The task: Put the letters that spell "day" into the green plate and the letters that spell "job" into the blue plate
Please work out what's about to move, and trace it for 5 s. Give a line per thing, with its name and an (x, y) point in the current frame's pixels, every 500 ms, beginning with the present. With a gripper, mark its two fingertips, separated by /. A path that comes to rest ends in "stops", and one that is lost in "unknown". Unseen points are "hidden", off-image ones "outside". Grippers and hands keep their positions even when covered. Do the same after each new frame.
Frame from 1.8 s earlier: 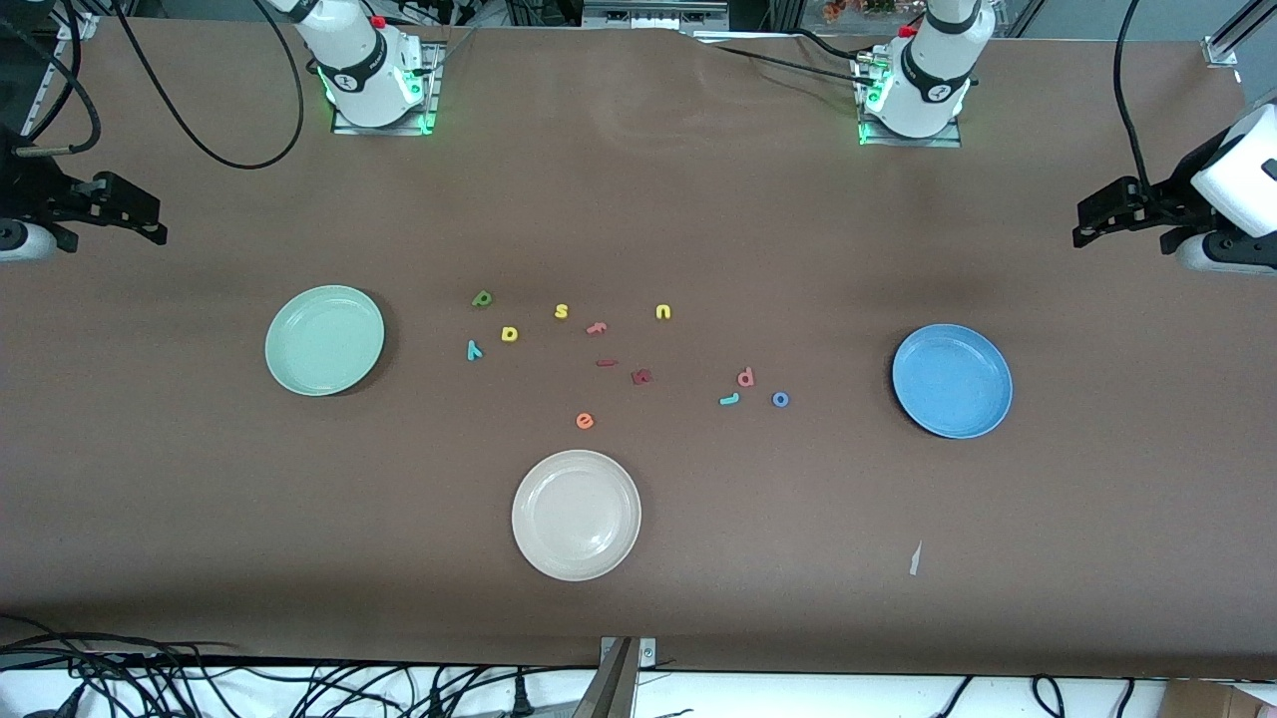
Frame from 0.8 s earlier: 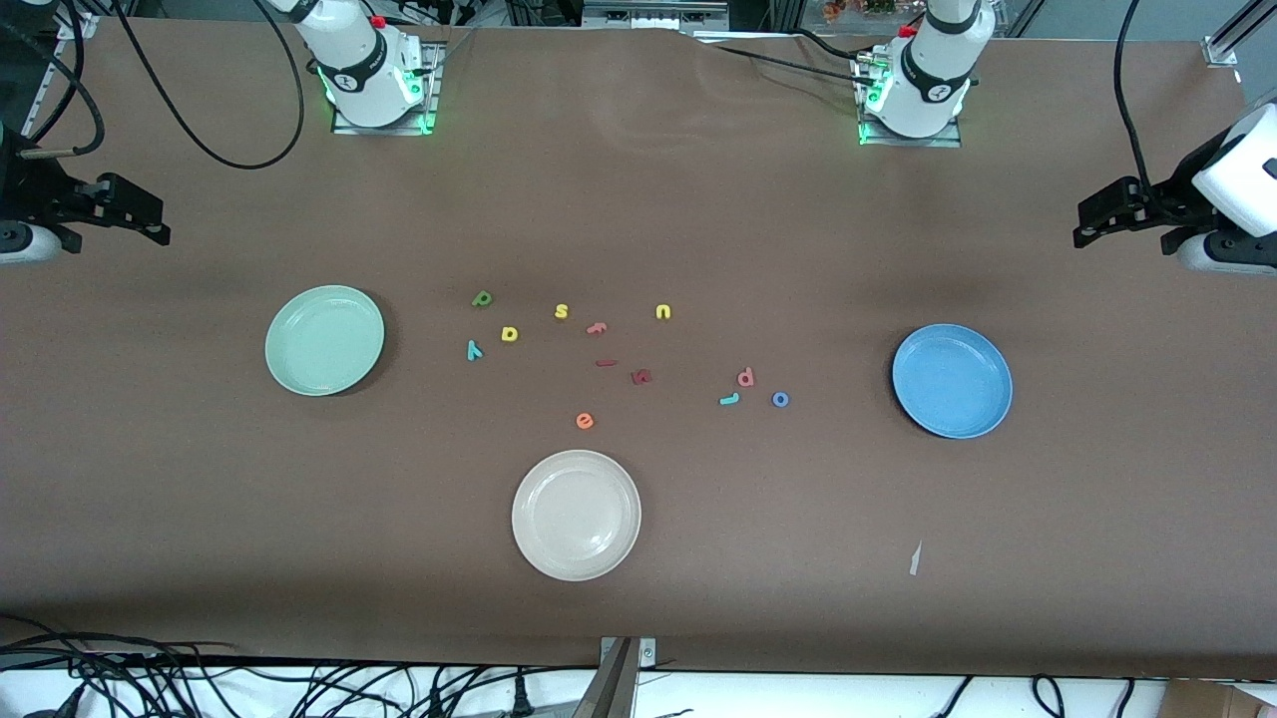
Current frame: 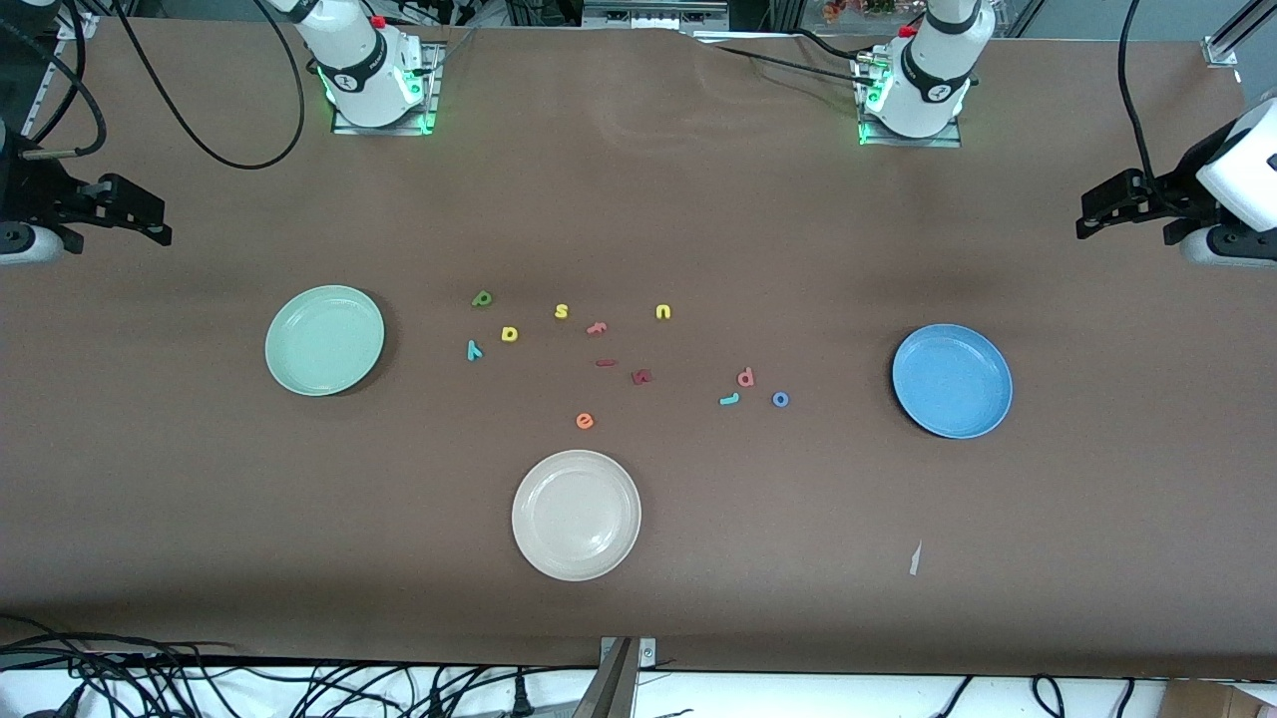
robot's left gripper: (1080, 230)/(1160, 235) (1074, 226)/(1154, 233) (1064, 225)/(1145, 234) (1056, 223)/(1138, 233) (1056, 223)/(1138, 233) (1056, 223)/(1138, 234) (1056, 223)/(1138, 234) (1056, 223)/(1137, 234) (1055, 225)/(1136, 235) (1057, 226)/(1139, 236) (1046, 224)/(1128, 236)

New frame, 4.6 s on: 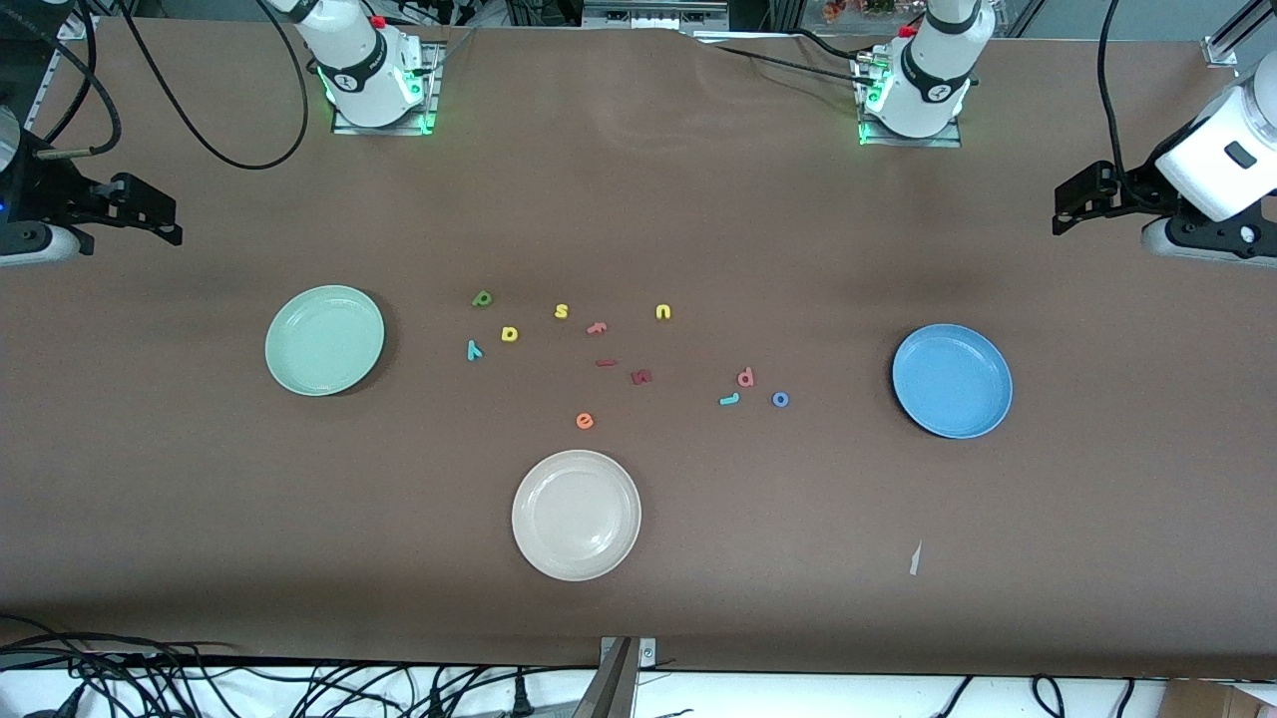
robot's left gripper: (1057, 226)/(1139, 236) (1042, 223)/(1124, 235) (1041, 223)/(1123, 236) (996, 239)/(1076, 256) (924, 276)/(998, 299) (878, 290)/(948, 315) (848, 304)/(912, 329) (824, 301)/(884, 327) (820, 307)/(878, 332) (781, 335)/(833, 360) (756, 359)/(805, 383)
robot's right gripper: (95, 246)/(175, 237) (95, 246)/(175, 237) (95, 246)/(175, 237) (106, 249)/(186, 239) (239, 267)/(315, 262) (380, 299)/(446, 290) (421, 327)/(477, 318) (450, 349)/(491, 342) (460, 355)/(483, 351) (465, 358)/(479, 356) (392, 355)/(407, 352)

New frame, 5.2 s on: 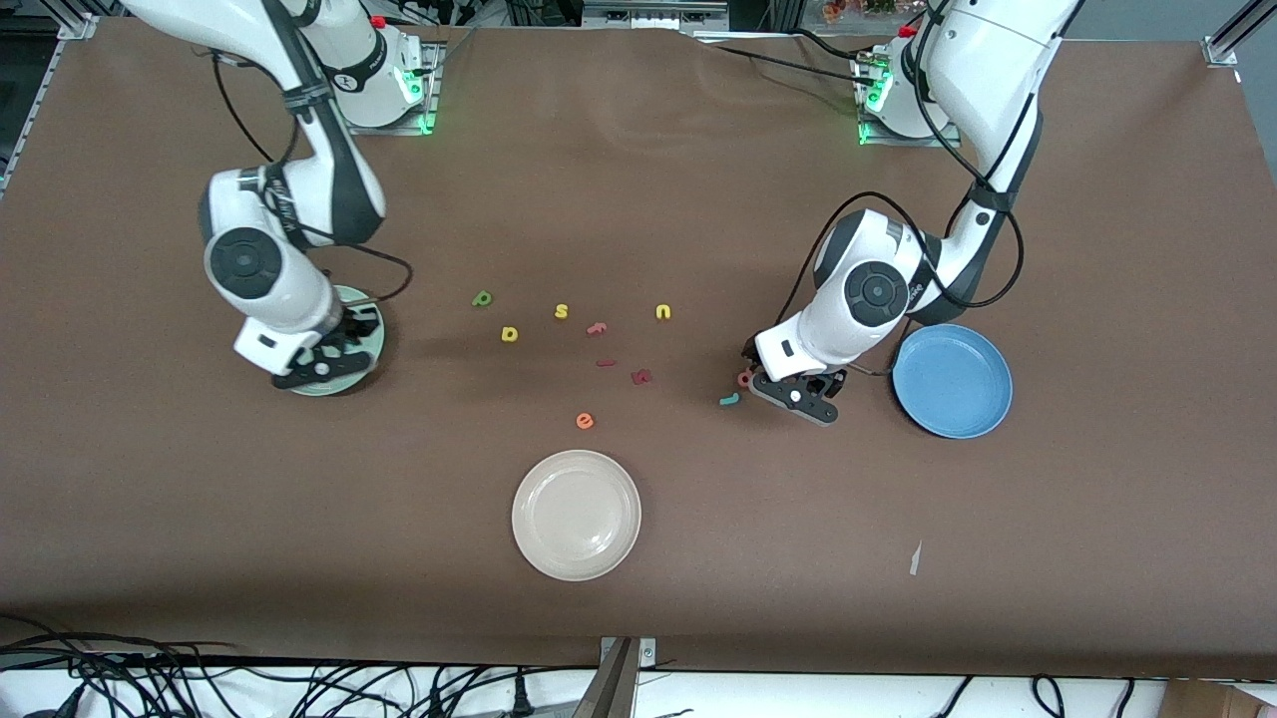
yellow letter a: (509, 333) (509, 333) (509, 333) (509, 333) (509, 333) hidden hidden hidden hidden hidden (363, 325)
robot's left gripper: (755, 365)/(803, 388) (765, 384)/(813, 403) (752, 389)/(799, 410) (758, 400)/(802, 418) (756, 396)/(800, 414) (750, 391)/(793, 410) (761, 396)/(793, 410) (763, 393)/(793, 406) (764, 391)/(791, 403) (772, 392)/(786, 399) (851, 384)/(867, 390)
robot's right gripper: (342, 344)/(356, 341) (316, 328)/(331, 325) (309, 315)/(361, 303) (394, 291)/(447, 301) (456, 304)/(505, 317) (498, 328)/(537, 337) (497, 343)/(534, 350) (493, 334)/(525, 341) (501, 337)/(516, 340) (422, 337)/(438, 339) (350, 321)/(367, 321)

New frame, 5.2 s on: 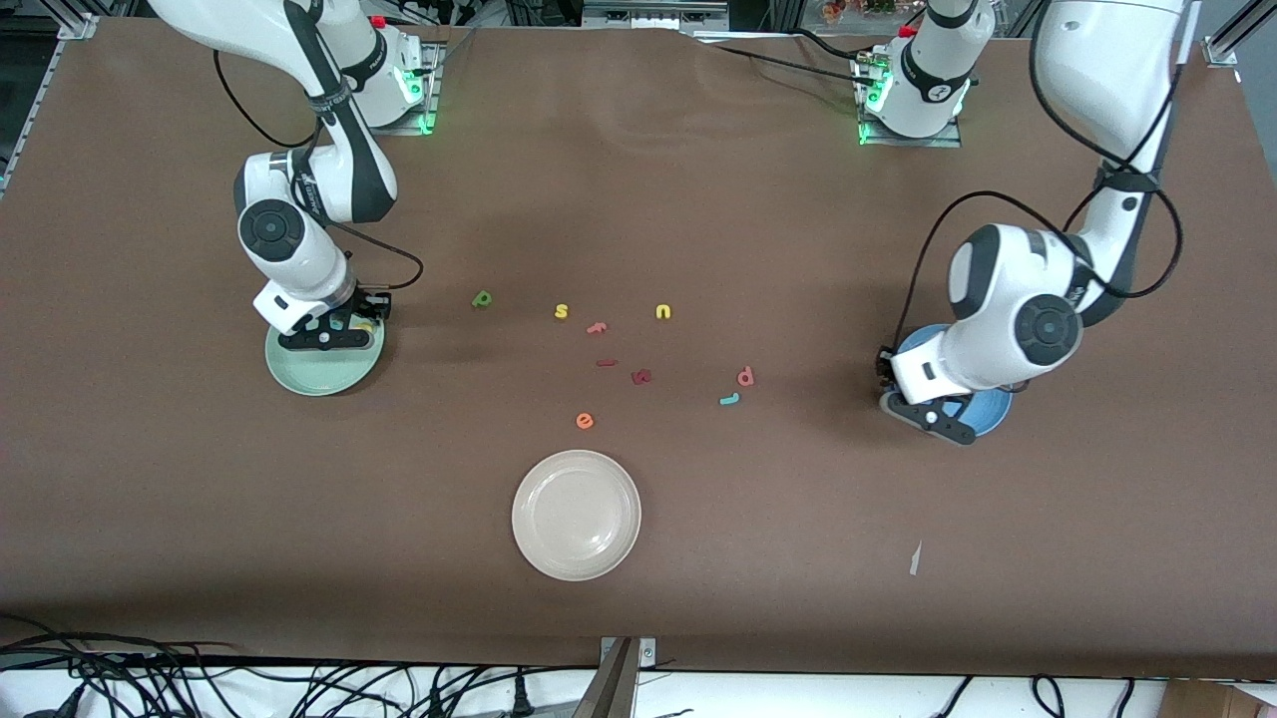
green letter d: (481, 299) (481, 299) (481, 299) (481, 299) (476, 301) (462, 304) (389, 317) (297, 333) (293, 337) hidden hidden
robot's left gripper: (886, 380)/(901, 387) (914, 370)/(932, 379) (882, 361)/(918, 381) (766, 347)/(803, 365) (736, 356)/(772, 373) (727, 367)/(763, 383) (732, 372)/(762, 387) (733, 372)/(759, 385) (745, 381)/(760, 389) (823, 394)/(840, 402) (893, 384)/(909, 393)
robot's right gripper: (345, 321)/(373, 320) (389, 293)/(442, 299) (449, 286)/(494, 302) (453, 291)/(492, 305) (467, 296)/(491, 305) (471, 301)/(485, 305) (344, 317)/(360, 317) (293, 335)/(331, 331) (271, 329)/(332, 318) (258, 311)/(327, 294) (220, 288)/(292, 271)

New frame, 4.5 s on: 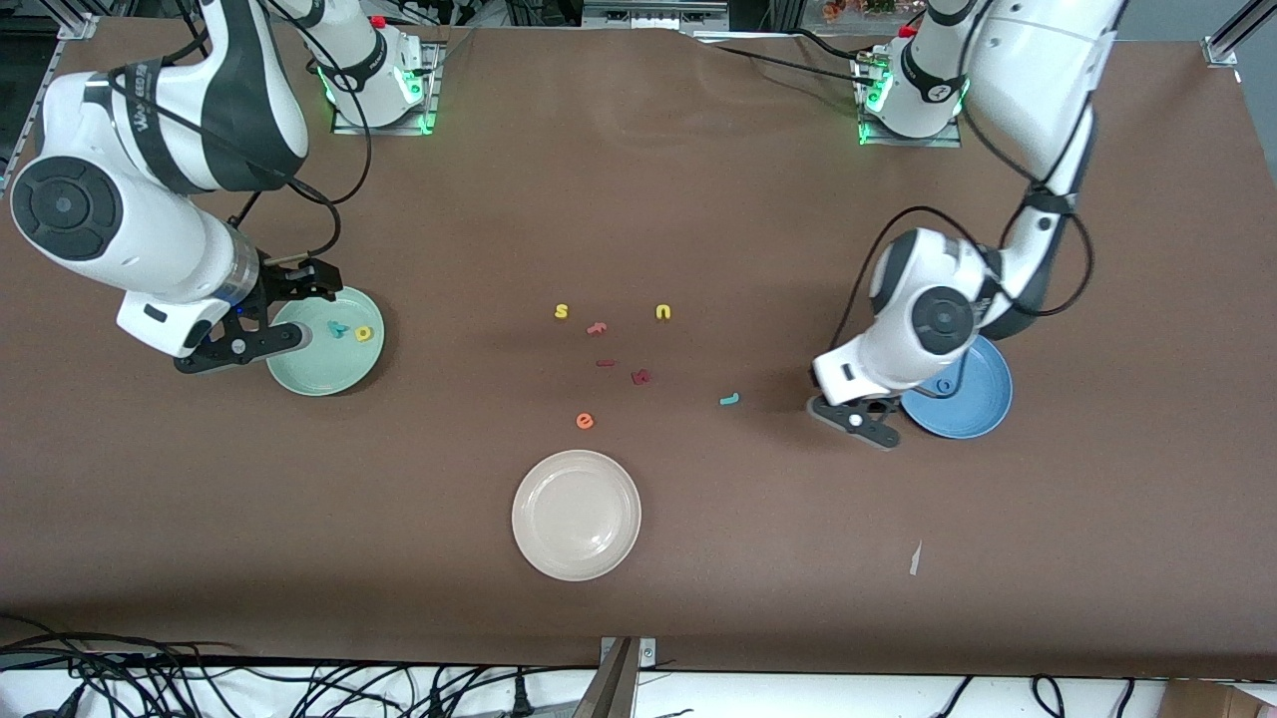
robot's left gripper: (828, 393)/(845, 402) (893, 384)/(909, 393) (914, 382)/(930, 392) (914, 380)/(930, 391) (895, 368)/(935, 396) (837, 360)/(880, 392) (727, 358)/(766, 393) (702, 370)/(739, 406) (710, 379)/(744, 412) (717, 393)/(733, 407) (744, 411)/(752, 417)
robot's right gripper: (258, 311)/(327, 294) (214, 285)/(286, 269) (96, 261)/(175, 253) (29, 235)/(111, 232) (51, 234)/(133, 229) (69, 214)/(150, 206) (84, 224)/(166, 213) (117, 247)/(196, 235) stops

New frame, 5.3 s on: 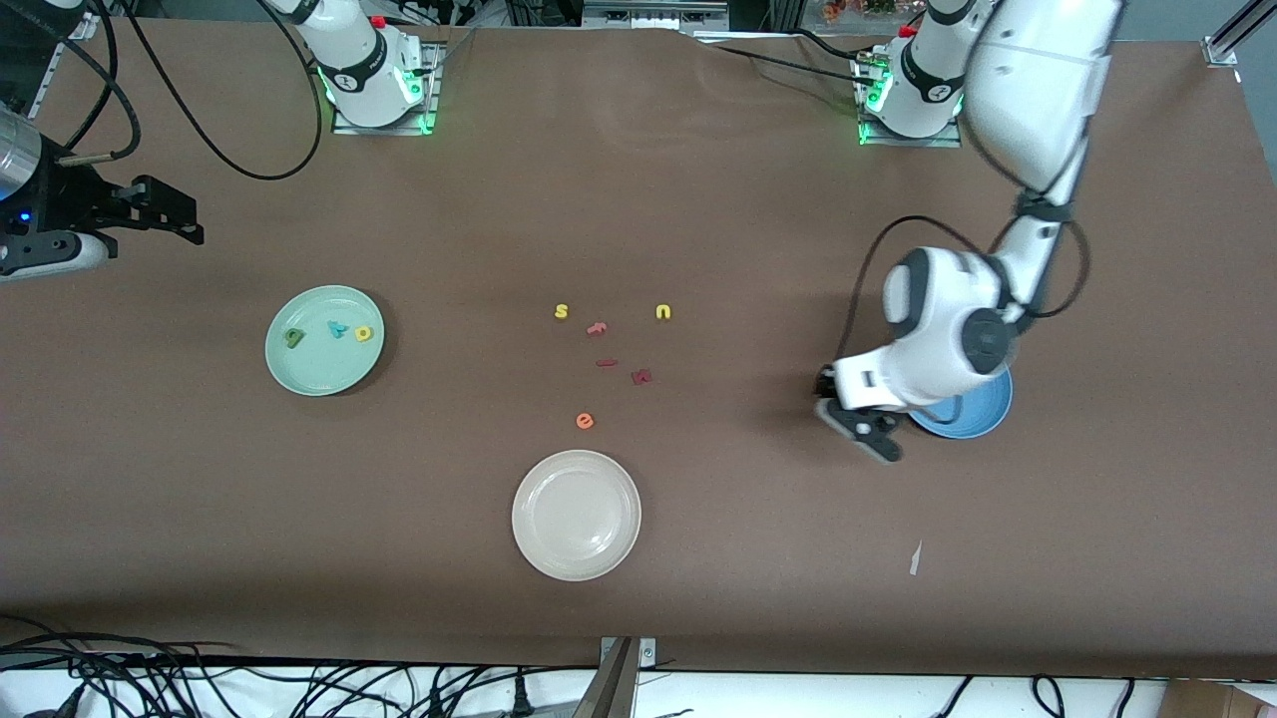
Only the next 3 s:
robot's left gripper: (827, 406)/(836, 413) (933, 360)/(942, 367) (929, 339)/(965, 366) (957, 332)/(1006, 366) (1008, 258)/(1071, 298) (1046, 201)/(1125, 234) (1028, 241)/(1104, 270)

